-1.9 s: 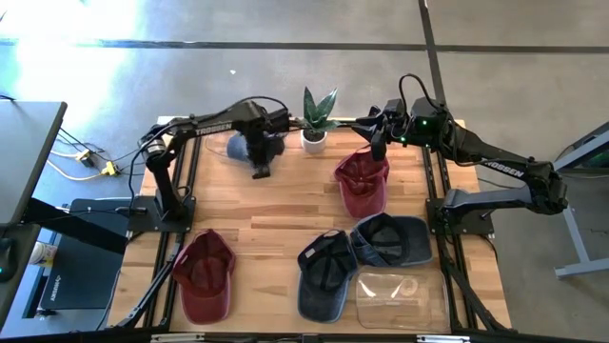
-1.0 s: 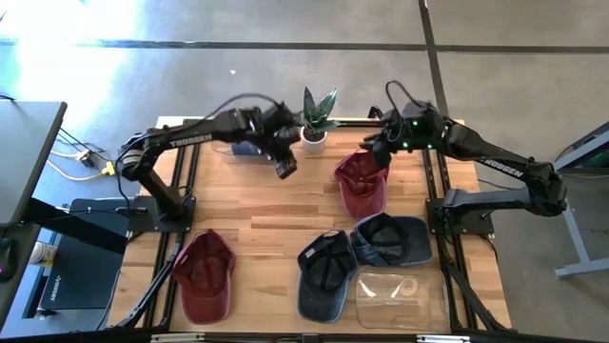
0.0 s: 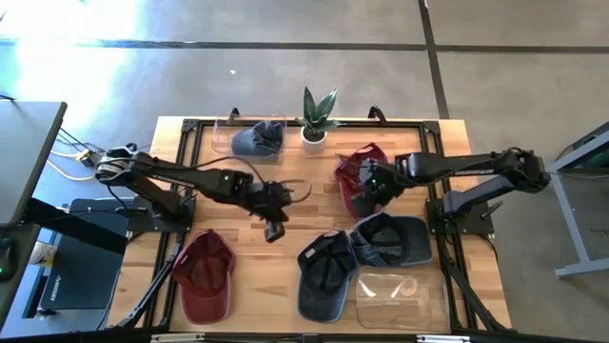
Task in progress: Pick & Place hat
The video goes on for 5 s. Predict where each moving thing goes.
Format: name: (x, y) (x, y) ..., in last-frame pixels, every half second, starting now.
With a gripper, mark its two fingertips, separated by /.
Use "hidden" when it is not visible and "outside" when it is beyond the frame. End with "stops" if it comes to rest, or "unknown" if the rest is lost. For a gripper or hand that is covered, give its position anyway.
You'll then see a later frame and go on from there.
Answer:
maroon baseball cap: (362, 181) (351, 181) (341, 180) (323, 178) (312, 193) (313, 203) (313, 202) (311, 201) (311, 200) (313, 199) (313, 192)
robot's left gripper: (289, 221)/(289, 221) (289, 225)/(289, 225) (294, 202)/(294, 202) (276, 133)/(276, 133) (267, 150)/(267, 150) (285, 175)/(285, 175) (316, 181)/(316, 181) (287, 162)/(287, 162) (295, 162)/(296, 177) (295, 173)/(296, 185) (304, 176)/(302, 186)
robot's right gripper: (357, 210)/(367, 204) (379, 201)/(390, 195) (370, 195)/(371, 195) (338, 180)/(338, 179) (337, 196)/(338, 195) (336, 206)/(336, 206) (333, 205)/(333, 204) (332, 206)/(333, 205) (331, 206)/(331, 205) (332, 205)/(332, 205) (331, 199)/(331, 199)

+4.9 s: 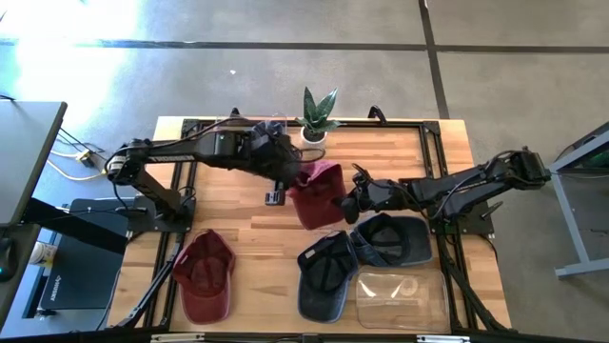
maroon baseball cap: (313, 192) (313, 188) (318, 183) (324, 181) (329, 199) (334, 194) (334, 196) (334, 197) (333, 203) (334, 204) (324, 199)
robot's left gripper: (300, 171)/(299, 181) (305, 163)/(304, 179) (304, 145)/(304, 146) (323, 153)/(323, 153) (334, 165)/(334, 165) (336, 159)/(341, 169) (301, 153)/(308, 161) (301, 163)/(304, 168) (302, 167)/(303, 171) (321, 178)/(322, 181) (308, 191)/(310, 194)
robot's right gripper: (331, 201)/(332, 200) (329, 197)/(329, 197) (329, 199)/(329, 199) (338, 199)/(339, 199) (357, 213)/(366, 211) (363, 197)/(371, 195) (349, 153)/(350, 153) (334, 162)/(334, 162) (340, 198)/(340, 198) (341, 195)/(341, 195) (347, 185)/(347, 185)

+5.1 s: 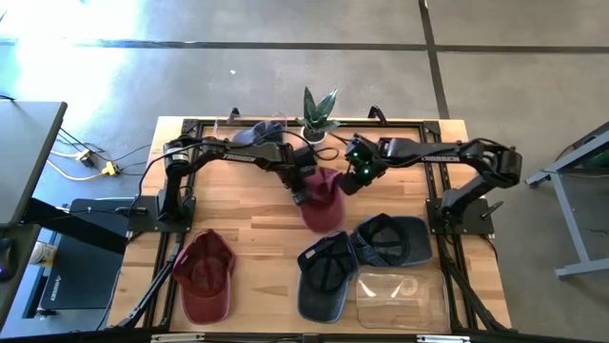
maroon baseball cap: (322, 198) (319, 197) (325, 200) (332, 202) (345, 196) (358, 189) (367, 192) (374, 202) stops
robot's left gripper: (301, 190)/(303, 192) (302, 182)/(304, 186) (298, 177)/(300, 180) (315, 177)/(319, 181) (343, 153)/(350, 164) (354, 154)/(363, 167) (371, 159)/(375, 175) (379, 153)/(382, 171) (383, 156)/(380, 176) (351, 153)/(352, 166) (335, 165)/(337, 173)
robot's right gripper: (347, 187)/(347, 187) (339, 166)/(344, 165) (334, 180)/(338, 179) (359, 184)/(359, 184) (365, 179)/(365, 179) (372, 180)/(372, 180) (378, 191)/(378, 191) (388, 204)/(388, 204) (389, 192)/(389, 192) (391, 175)/(391, 174) (396, 175)/(404, 171)

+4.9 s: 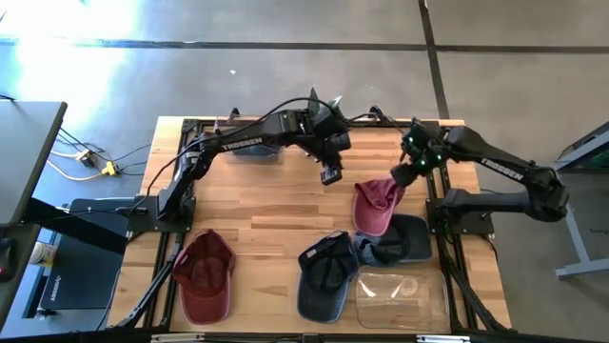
maroon baseball cap: (377, 205) (378, 204) (375, 198) (371, 191) (368, 185) (369, 187) (372, 190) (378, 194) stops
robot's left gripper: (341, 160)/(343, 168) (330, 180)/(331, 188) (318, 177)/(321, 185) (326, 153)/(329, 161) (359, 132)/(360, 142) (366, 153)/(367, 172) (365, 164)/(366, 179) (368, 175)/(368, 176) stops
robot's right gripper: (401, 178)/(406, 175) (386, 183)/(398, 176) (395, 202)/(403, 198) (392, 171)/(392, 171) (387, 162)/(387, 162) (385, 172)/(385, 172) (390, 174)/(390, 174) (401, 179)/(403, 175) (393, 179)/(401, 172) (386, 176)/(393, 170) (390, 175)/(395, 164)

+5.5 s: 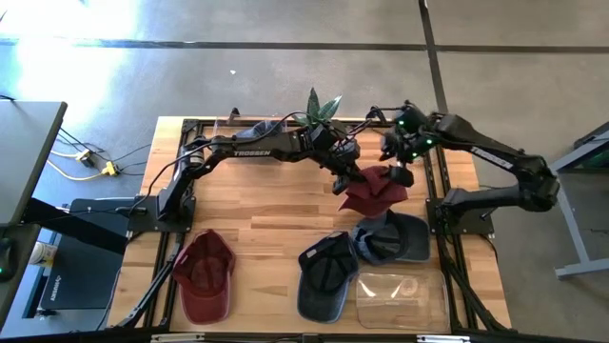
maroon baseball cap: (373, 191) (372, 188) (370, 187) (370, 183) (374, 177) (379, 172) stops
robot's left gripper: (367, 179)/(367, 180) (362, 172)/(362, 172) (340, 164)/(348, 170) (333, 143)/(343, 155) (339, 165)/(347, 178) (350, 180)/(358, 186) (343, 178)/(352, 182) (346, 181)/(355, 185) (358, 178)/(358, 178) (349, 173)/(350, 174) (343, 172)/(352, 178)
robot's right gripper: (379, 177)/(379, 162) (378, 166)/(378, 165) (381, 161)/(381, 161) (375, 161)/(375, 160) (386, 152)/(387, 151) (392, 150)/(402, 143) (392, 151)/(400, 142) (392, 156)/(399, 147) (399, 169)/(404, 159) (397, 163)/(403, 154) (395, 161)/(402, 153)

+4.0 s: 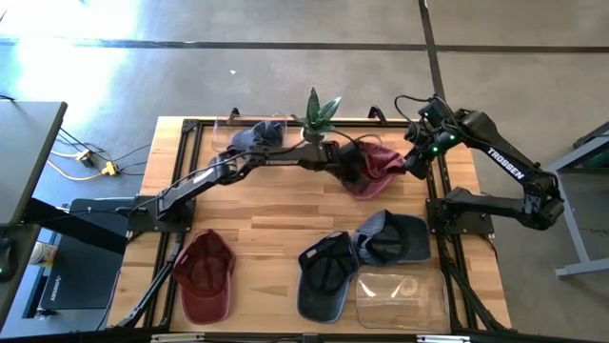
maroon baseball cap: (371, 170) (373, 170) (375, 171) (379, 170) (391, 164) (397, 164) (395, 176) (394, 178) (393, 182) stops
robot's left gripper: (358, 178)/(358, 178) (349, 173)/(350, 174) (343, 172)/(352, 178) (349, 179)/(352, 181) (364, 168)/(364, 168) (364, 162)/(364, 162) (363, 170)/(363, 170) (363, 172)/(363, 172) (363, 176)/(363, 176) (360, 178)/(360, 178) (358, 178)/(358, 178)
robot's right gripper: (399, 169)/(404, 159) (397, 163)/(403, 154) (395, 161)/(402, 153) (395, 161)/(402, 153) (409, 165)/(417, 158) (416, 151)/(422, 138) (405, 178)/(400, 168) (393, 170)/(385, 159) (395, 159)/(394, 157) (388, 161)/(387, 160) (385, 167)/(384, 158)

